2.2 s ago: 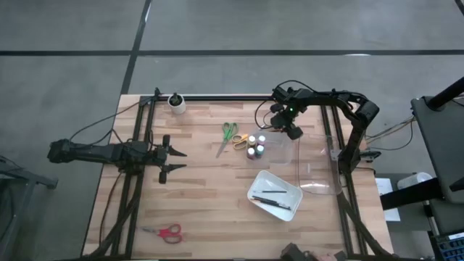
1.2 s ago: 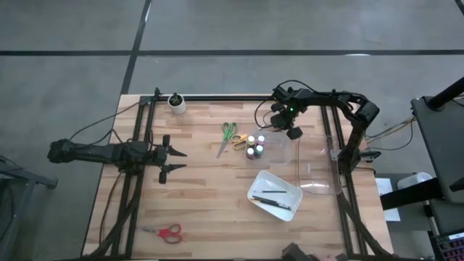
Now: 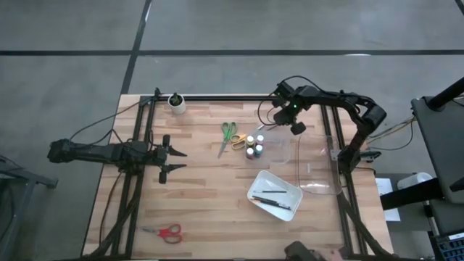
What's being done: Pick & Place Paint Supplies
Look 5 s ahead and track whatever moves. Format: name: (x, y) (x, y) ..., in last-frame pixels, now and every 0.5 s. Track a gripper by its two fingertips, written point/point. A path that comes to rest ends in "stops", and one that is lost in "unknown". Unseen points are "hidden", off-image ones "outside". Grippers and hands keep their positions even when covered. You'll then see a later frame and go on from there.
thin dark paintbrush: (281, 124) (273, 112) (276, 106) (266, 119) (266, 144) (273, 169) (274, 181) (273, 190) (273, 193) stops
robot's right gripper: (280, 124)/(280, 124) (278, 112)/(278, 112) (274, 106)/(274, 106) (270, 120)/(270, 120) (271, 148)/(271, 148) (277, 173)/(277, 173) (284, 191)/(284, 191) (287, 202)/(287, 202) (284, 202)/(285, 201) (282, 200)/(282, 200) (279, 204)/(283, 198)

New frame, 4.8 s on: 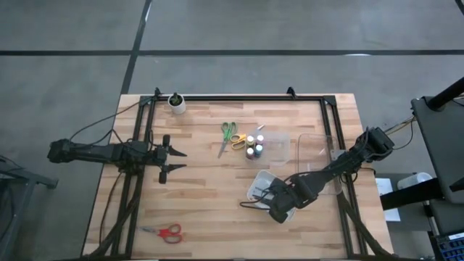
robot's right gripper: (280, 203)/(282, 199) (279, 204)/(283, 198) (277, 194)/(280, 187) (274, 173)/(275, 166) (259, 149)/(258, 142) (249, 137)/(248, 131) (240, 135)/(238, 129) (236, 138)/(234, 133) (236, 142)/(235, 136) (234, 141)/(234, 136) (234, 145)/(233, 139)

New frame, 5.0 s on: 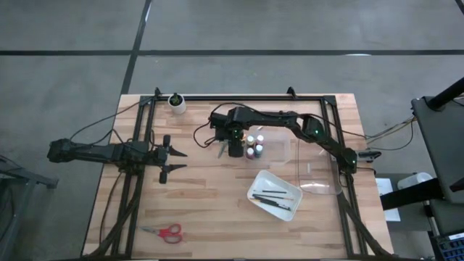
robot's right gripper: (234, 145)/(233, 139) (235, 146)/(235, 141) (235, 147)/(235, 142) (234, 146)/(234, 145) (234, 144)/(233, 142) (231, 133)/(230, 131) (234, 134)/(234, 134) (235, 140)/(235, 138) (236, 145)/(236, 139) (232, 140)/(232, 134) (231, 142)/(233, 136)

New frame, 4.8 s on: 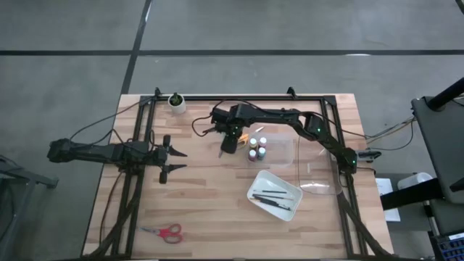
yellow-handled scissors: (245, 138) (245, 137) (245, 136) (245, 135) (245, 134) (245, 130) (245, 126) hidden hidden hidden hidden
robot's right gripper: (230, 141)/(232, 136) (232, 142)/(234, 137) (231, 142)/(234, 137) (233, 139)/(234, 138) (233, 139)/(234, 138) (233, 135)/(233, 135) (231, 127)/(232, 127) (236, 120)/(236, 120) (263, 134)/(263, 134) (295, 157)/(295, 157) (309, 172)/(309, 171)

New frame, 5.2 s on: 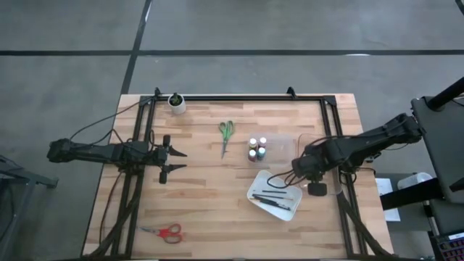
robot's right gripper: (308, 177)/(308, 177) (309, 181)/(309, 181) (308, 182)/(307, 181) (308, 185)/(307, 178) (300, 177)/(300, 169) (276, 153)/(278, 144) (261, 141)/(263, 132) (262, 110)/(267, 104) (236, 106)/(242, 103) (230, 116)/(235, 112) (230, 123)/(235, 119)

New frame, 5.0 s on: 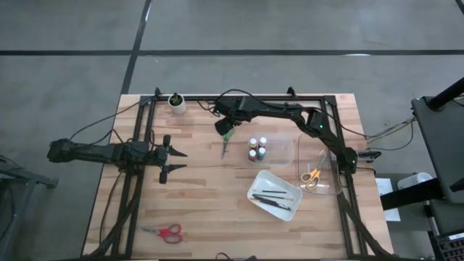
green-handled scissors: (225, 136) (226, 136) (228, 137) (231, 138) (233, 139) (236, 141) (235, 140) (230, 136) (225, 130) hidden hidden
robot's right gripper: (230, 123)/(235, 119) (232, 126)/(238, 123) (232, 128)/(237, 125) (236, 132)/(242, 129) (239, 133)/(244, 130) (239, 131)/(240, 131) (237, 130)/(237, 130) (227, 123)/(228, 122) (223, 115)/(223, 115) (238, 115)/(239, 115) (268, 127)/(268, 127)

